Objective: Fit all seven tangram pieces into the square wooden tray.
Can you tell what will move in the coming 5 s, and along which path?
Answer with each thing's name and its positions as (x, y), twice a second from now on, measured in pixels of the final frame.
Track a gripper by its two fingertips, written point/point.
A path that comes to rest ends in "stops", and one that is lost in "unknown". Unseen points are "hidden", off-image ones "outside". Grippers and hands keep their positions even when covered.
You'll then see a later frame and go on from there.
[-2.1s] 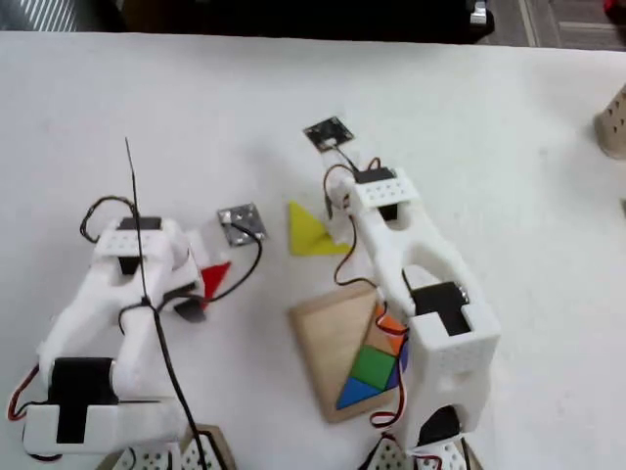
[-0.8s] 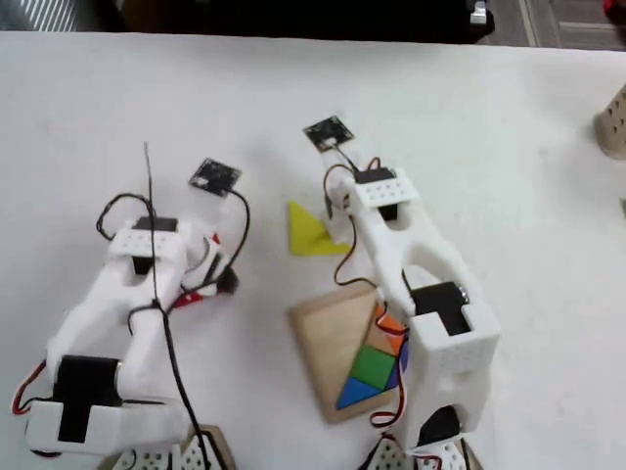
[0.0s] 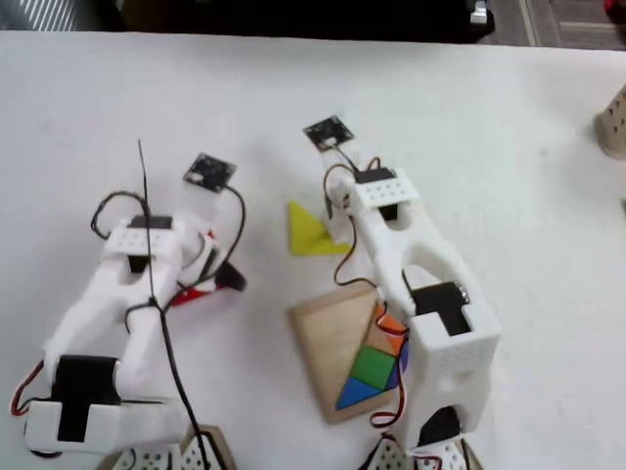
red triangle piece: (202, 275) (204, 275) (202, 276) (202, 274) (202, 274) (201, 275) (199, 278) (199, 278) (199, 278) (202, 272) (215, 248)
left gripper: (186, 266)/(244, 288) (194, 266)/(247, 289) (194, 266)/(239, 294) (194, 265)/(234, 289) (193, 264)/(230, 285) (192, 264)/(224, 284) (196, 271)/(229, 293) (188, 270)/(237, 292) (188, 271)/(237, 293) (191, 271)/(233, 293) (199, 266)/(225, 282)

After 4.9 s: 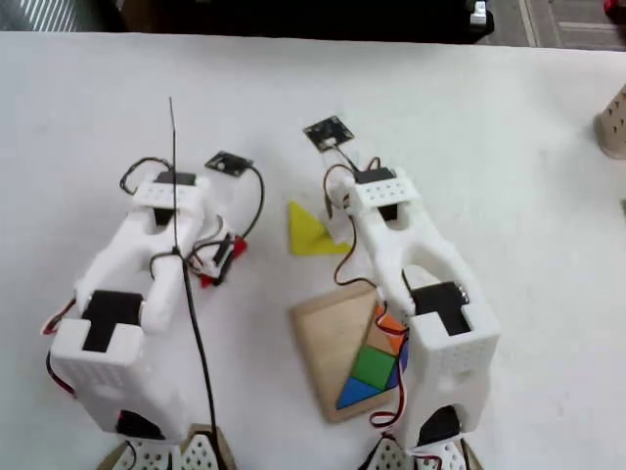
left gripper: (198, 268)/(217, 284) (205, 255)/(254, 275) (202, 242)/(259, 258) (202, 242)/(259, 258) (201, 240)/(257, 255) (196, 242)/(249, 259) (197, 244)/(251, 253) (198, 243)/(252, 245) (202, 242)/(255, 239) (201, 242)/(249, 237) (200, 240)/(247, 236)

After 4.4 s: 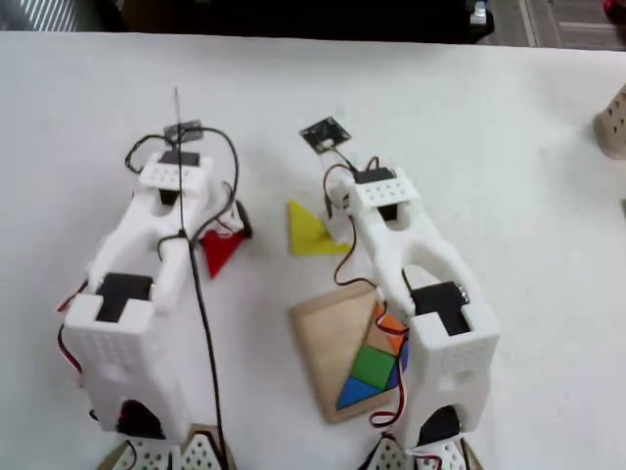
left gripper: (202, 242)/(249, 237) (201, 241)/(248, 236) (200, 239)/(246, 236) (199, 238)/(245, 235) (202, 238)/(270, 237) (204, 239)/(284, 239) (205, 240)/(281, 243) (208, 241)/(262, 248) (206, 244)/(246, 253) (185, 246)/(224, 252) (155, 247)/(193, 248)
right gripper: (335, 242)/(357, 233) (335, 242)/(357, 233) (335, 242)/(357, 233) (335, 242)/(357, 233) (335, 242)/(357, 233) (335, 242)/(357, 233) (335, 242)/(357, 233) (335, 242)/(357, 233) (335, 242)/(357, 233) (320, 250)/(344, 239) (295, 263)/(322, 248)

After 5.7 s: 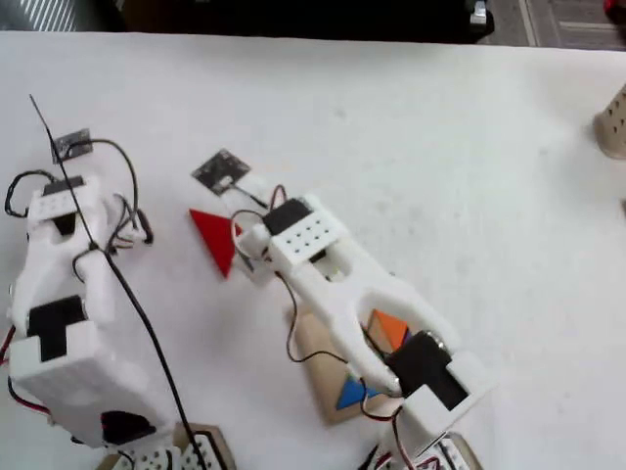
red triangle piece: (220, 237) (220, 236) (221, 236) (221, 235) (225, 232) (226, 231) (226, 231) (224, 233) (222, 236) (221, 242) (220, 252)
left gripper: (113, 249)/(150, 243) (112, 247)/(148, 240) (111, 246)/(146, 238) (110, 245)/(145, 235) stops
right gripper: (260, 282)/(291, 260) (244, 273)/(276, 249) (228, 264)/(261, 238) (211, 255)/(246, 227) (220, 245)/(254, 220) (221, 243)/(255, 219) (221, 246)/(253, 221) (221, 250)/(250, 223) (220, 255)/(246, 226) (216, 261)/(242, 232) (208, 269)/(238, 242)

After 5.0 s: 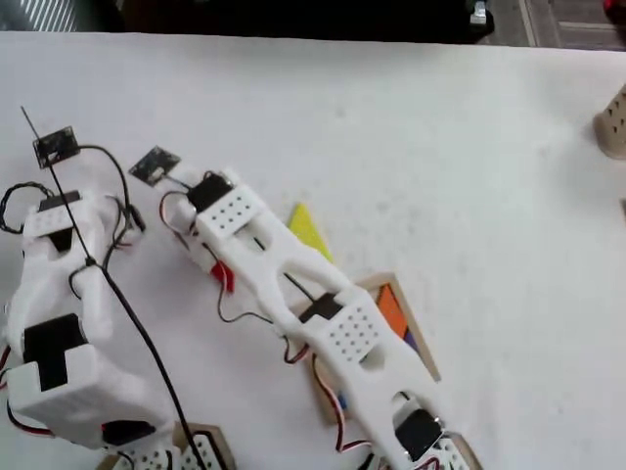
red triangle piece: (220, 252) (219, 258) (219, 261) (219, 261) (219, 261) (220, 262) (220, 262) (230, 273) (239, 277) (247, 278) (272, 291)
right gripper: (208, 269)/(238, 242) (202, 274)/(235, 247) (199, 277)/(233, 250) (202, 274)/(235, 248) (199, 275)/(234, 249) (197, 276)/(233, 249) (196, 277)/(231, 249) (203, 283)/(237, 258) (211, 284)/(241, 264) (220, 285)/(244, 269) (239, 293)/(262, 279)

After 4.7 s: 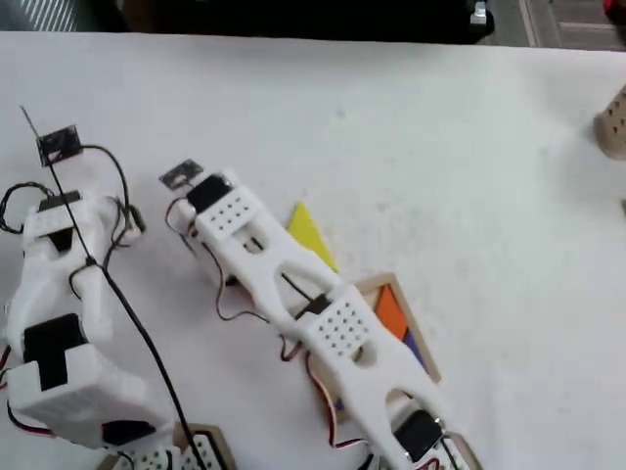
red triangle piece: (250, 278) (297, 293) (344, 304) (360, 325) (351, 321) (333, 324) (325, 327) stops
left gripper: (110, 244)/(143, 231) (110, 244)/(143, 231) (110, 244)/(143, 231) (110, 244)/(143, 231) (111, 244)/(145, 231) (111, 244)/(146, 231) (140, 252)/(171, 248) (188, 266)/(214, 275) (291, 338)/(285, 360) (305, 363)/(300, 384) (309, 368)/(306, 389)
right gripper: (223, 285)/(246, 271) (265, 292)/(289, 278) (318, 299)/(344, 287) (334, 319)/(363, 305) (352, 300)/(387, 288) (395, 304)/(433, 295) (421, 317)/(458, 314) (430, 320)/(468, 325) (448, 315)/(482, 327) (446, 314)/(481, 325) (441, 314)/(476, 322)

